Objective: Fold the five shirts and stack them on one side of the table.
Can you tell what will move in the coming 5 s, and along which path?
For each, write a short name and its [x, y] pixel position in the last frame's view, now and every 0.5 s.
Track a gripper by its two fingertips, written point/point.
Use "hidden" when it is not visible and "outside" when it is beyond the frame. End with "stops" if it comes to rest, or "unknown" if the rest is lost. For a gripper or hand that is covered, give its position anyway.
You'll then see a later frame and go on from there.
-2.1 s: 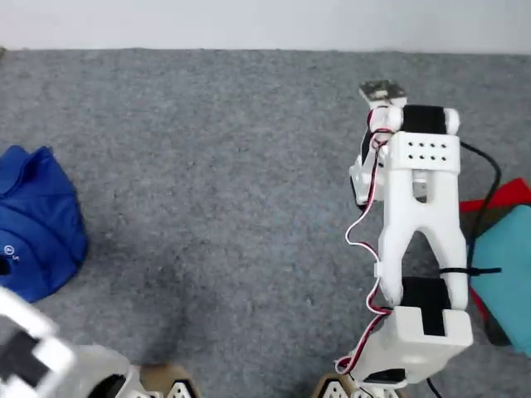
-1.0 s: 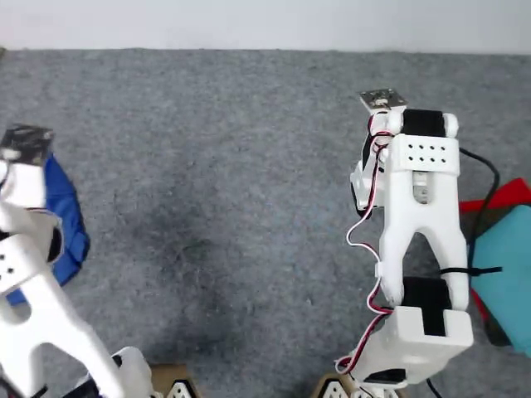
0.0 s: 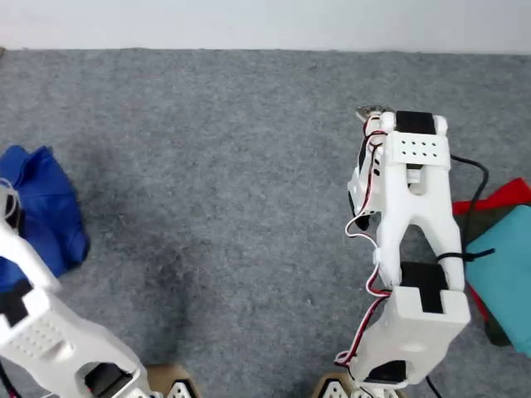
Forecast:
blue T-shirt with white print: [27, 221] [49, 221] [101, 242] [126, 256] [126, 257] [126, 257] [126, 257] [127, 257] [133, 254] stops
left gripper: [22, 236]/[12, 242] [85, 250]/[76, 256] [155, 298]/[146, 304] [151, 315]/[135, 320] [110, 308]/[85, 313] [61, 335]/[35, 341] [44, 358]/[17, 365] [44, 358]/[17, 365] [44, 358]/[17, 364] [53, 345]/[25, 353] [85, 304]/[56, 312]
right gripper: [363, 230]/[382, 228] [375, 230]/[394, 230] [376, 231]/[394, 230] [366, 233]/[384, 231] [358, 236]/[376, 234] [284, 245]/[305, 234] [209, 263]/[230, 245] [196, 289]/[215, 271] [252, 262]/[261, 256] [337, 246]/[346, 243] [346, 261]/[355, 256]

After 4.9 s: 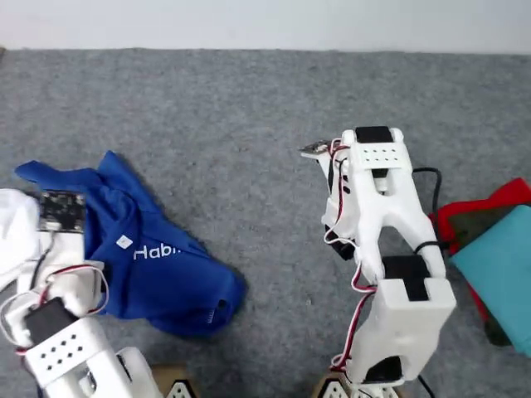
blue T-shirt with white print: [132, 254] [132, 254] [132, 254] [143, 252] [177, 250] [216, 247] [240, 245] [240, 245] [240, 245] [243, 244] [269, 242]
left gripper: [85, 308]/[56, 315] [84, 290]/[54, 297] [132, 252]/[90, 262] [135, 238]/[121, 242] [155, 232]/[135, 237] [180, 228]/[144, 236] [172, 243]/[127, 252] [117, 284]/[70, 295] [104, 296]/[55, 307] [112, 309]/[59, 317] [125, 277]/[73, 286]
right gripper: [346, 260]/[355, 255] [347, 264]/[356, 260] [347, 265]/[356, 261] [347, 265]/[356, 261] [357, 264]/[369, 258] [370, 262]/[386, 254] [358, 247]/[378, 236] [311, 211]/[333, 198] [304, 203]/[317, 196] [320, 198]/[330, 193] [366, 237]/[375, 233]

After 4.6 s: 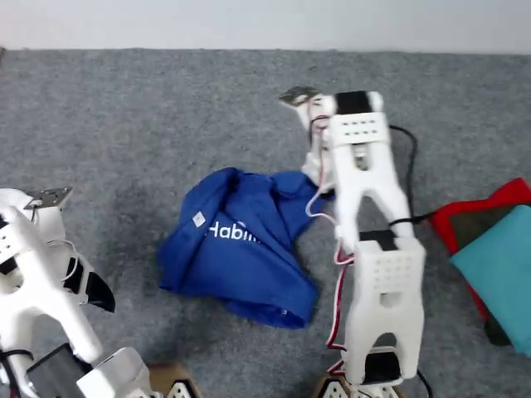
blue T-shirt with white print: [244, 244] [276, 241] [295, 240] [295, 240] [295, 240] [277, 230] [234, 207] stops
left gripper: [114, 312]/[60, 319] [128, 269]/[76, 278] [162, 230]/[116, 236] [215, 216]/[180, 213] [234, 217]/[212, 213] [196, 187]/[186, 188] [115, 138]/[107, 140] [141, 152]/[103, 158] [173, 189]/[136, 192] [204, 227]/[169, 226] [226, 260]/[193, 256]
right gripper: [324, 197]/[334, 192] [376, 247]/[386, 244] [412, 276]/[427, 268] [419, 273]/[441, 260] [419, 273]/[441, 260] [419, 273]/[441, 260] [419, 273]/[441, 260] [392, 263]/[416, 250] [389, 264]/[412, 251] [386, 265]/[409, 252] [384, 266]/[407, 254]

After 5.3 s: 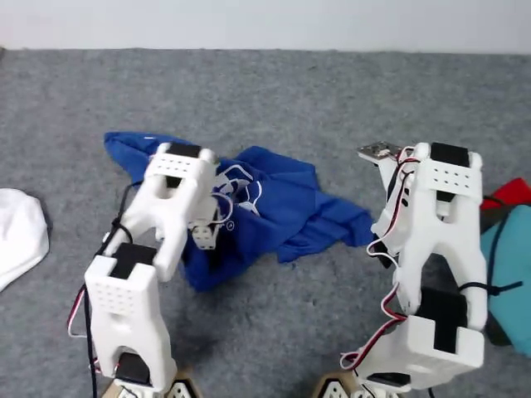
blue T-shirt with white print: [234, 207] [232, 210] [231, 209] [216, 211] [200, 226] [194, 231] [194, 231] [204, 229] [225, 221] stops
left gripper: [215, 269]/[183, 265] [216, 290]/[179, 282] [201, 278]/[189, 276] [133, 279]/[123, 281] [76, 298]/[68, 302] [55, 303]/[25, 318] [57, 310]/[18, 326] [63, 316]/[17, 329] stops
right gripper: [387, 268]/[410, 255] [387, 268]/[410, 255] [388, 269]/[412, 256] [388, 269]/[412, 256] [386, 268]/[409, 256] [350, 249]/[373, 236] [302, 207]/[322, 195] [316, 184]/[327, 179] [343, 179]/[352, 175] [342, 156]/[365, 150] [322, 177]/[348, 167]

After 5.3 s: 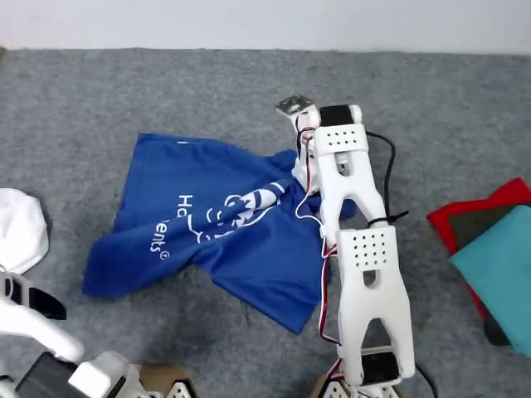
blue T-shirt with white print: [228, 221] [227, 224] [228, 224] [228, 224] [232, 222] [241, 216] [247, 212] [247, 212] [248, 212] [249, 213] [259, 221]
left gripper: [66, 318]/[17, 329] [73, 323]/[23, 335] [74, 323]/[23, 335] [74, 323]/[23, 335] [72, 324]/[24, 335] [61, 327]/[25, 336] [56, 325]/[27, 337] [63, 329]/[34, 339] [70, 333]/[40, 341] stops
right gripper: [309, 196]/[334, 183] [310, 205]/[329, 196] [307, 187]/[333, 176] [307, 193]/[328, 184] [321, 184]/[331, 180] [340, 160]/[351, 155] [342, 154]/[360, 147] [331, 214]/[353, 202] [322, 270]/[343, 256] [332, 283]/[343, 277] [384, 279]/[394, 276]

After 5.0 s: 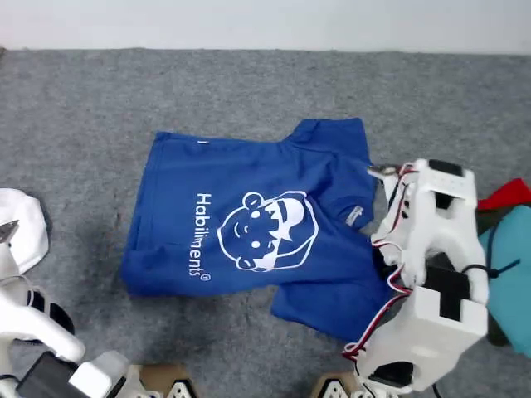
blue T-shirt with white print: [259, 221] [259, 221] [259, 221] [258, 220] [258, 219] [257, 219] [252, 205] [247, 191] [248, 183] stops
left gripper: [73, 335]/[44, 343] [73, 335]/[44, 343] [73, 335]/[44, 343] [73, 335]/[44, 343] [73, 335]/[44, 343] [73, 335]/[44, 343] [73, 335]/[44, 343] [73, 335]/[44, 343] [78, 326]/[48, 335] [89, 305]/[60, 313] [182, 253]/[156, 252]
right gripper: [384, 279]/[394, 276] [367, 291]/[389, 279] [353, 340]/[377, 326] [351, 335]/[371, 324] [350, 331]/[364, 322] [348, 326]/[358, 320] [347, 270]/[356, 265] [348, 211]/[357, 206] [346, 162]/[358, 156] [344, 138]/[361, 129] [388, 170]/[412, 161]

